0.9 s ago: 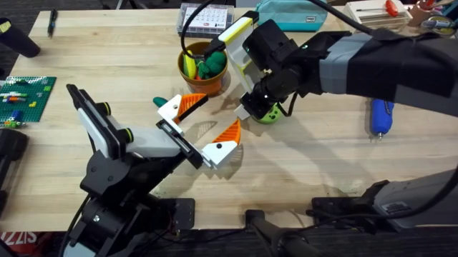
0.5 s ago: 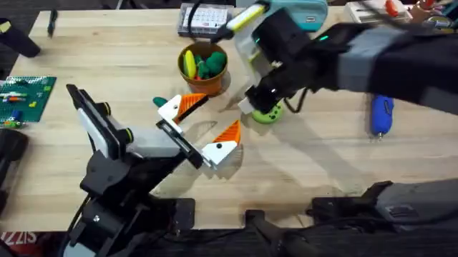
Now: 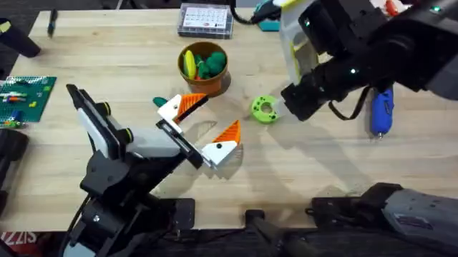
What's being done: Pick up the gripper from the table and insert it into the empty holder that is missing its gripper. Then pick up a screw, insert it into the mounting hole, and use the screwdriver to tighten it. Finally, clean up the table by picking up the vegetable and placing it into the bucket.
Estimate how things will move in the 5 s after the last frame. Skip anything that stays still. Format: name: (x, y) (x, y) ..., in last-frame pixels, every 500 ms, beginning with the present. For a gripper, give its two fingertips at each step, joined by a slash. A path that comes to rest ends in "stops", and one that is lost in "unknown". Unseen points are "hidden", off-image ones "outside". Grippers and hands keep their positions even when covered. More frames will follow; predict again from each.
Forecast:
robot's right gripper: (277, 106)/(277, 106) (265, 123)/(290, 108) (262, 124)/(288, 108) (269, 116)/(298, 99) (267, 122)/(295, 109) (266, 118)/(285, 109) (266, 118)/(278, 112) (270, 118)/(276, 115) (268, 116)/(276, 112) stops

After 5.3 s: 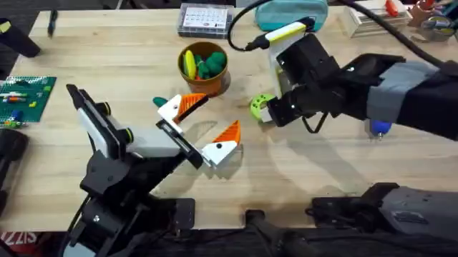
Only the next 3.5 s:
robot's right gripper: (267, 112)/(272, 110) (268, 114)/(273, 111) (266, 114)/(270, 112) (267, 115)/(270, 113) (267, 116)/(271, 114) (268, 117)/(271, 115) (269, 115)/(269, 115) (268, 103)/(268, 103)

